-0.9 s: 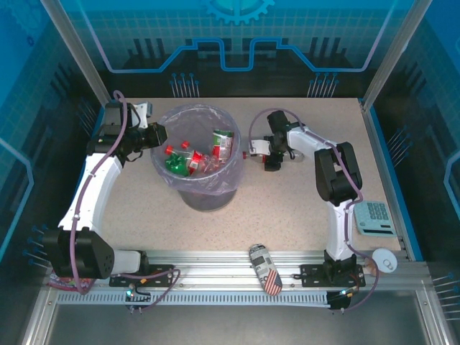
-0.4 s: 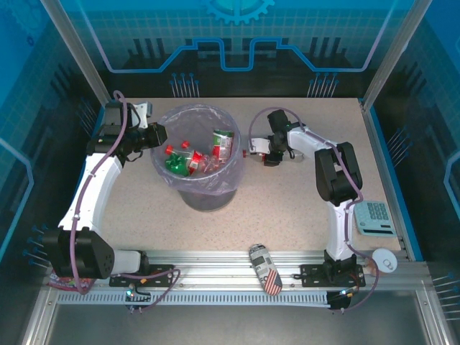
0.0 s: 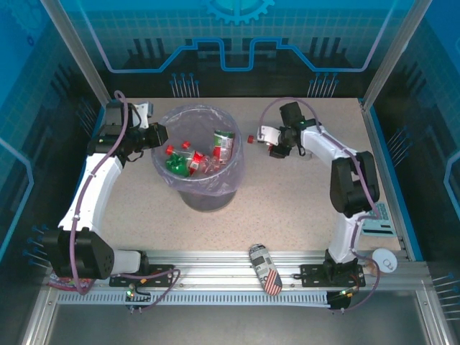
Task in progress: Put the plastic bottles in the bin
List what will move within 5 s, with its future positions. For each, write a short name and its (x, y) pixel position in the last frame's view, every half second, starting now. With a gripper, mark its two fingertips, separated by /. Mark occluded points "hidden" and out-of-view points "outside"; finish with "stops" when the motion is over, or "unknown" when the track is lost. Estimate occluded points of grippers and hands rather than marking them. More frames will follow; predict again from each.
clear Coca-Cola bottle with red cap: (282, 148) (290, 127) (264, 114) (225, 118) (208, 127) (209, 131) (209, 135) (208, 135) (208, 134) (213, 129) (222, 121)
gray bin with plastic liner: (200, 157) (206, 159) (217, 160) stops
robot's left gripper: (163, 134)/(166, 133) (171, 134)/(174, 133) (187, 133)/(190, 133) stops
robot's right gripper: (272, 152)/(275, 141) (278, 127)/(287, 117) (258, 111)/(268, 101) (212, 123)/(218, 111) (195, 130)/(199, 118) (206, 138)/(213, 110) (199, 116)/(208, 98) (179, 117)/(188, 102) (179, 116)/(188, 103) (201, 111)/(210, 103) (224, 99)/(233, 94)

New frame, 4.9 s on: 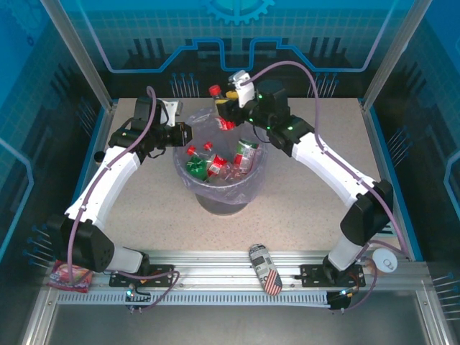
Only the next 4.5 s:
clear Coca-Cola bottle with red cap: (225, 120) (211, 127) (207, 127) (204, 139) stops
robot's left gripper: (188, 133)/(191, 133) (188, 134)/(191, 134) (182, 136)/(194, 136) (155, 121)/(179, 123) (127, 162)/(152, 152) (132, 171)/(156, 162) (139, 168)/(162, 161) (142, 162)/(166, 158) (148, 160)/(172, 158) (148, 159)/(172, 158)
robot's right gripper: (218, 103)/(228, 96) (217, 93)/(228, 85) (237, 104)/(249, 95) (283, 102)/(300, 96) (300, 148)/(326, 144) (300, 168)/(326, 167) (301, 162)/(326, 161) stops

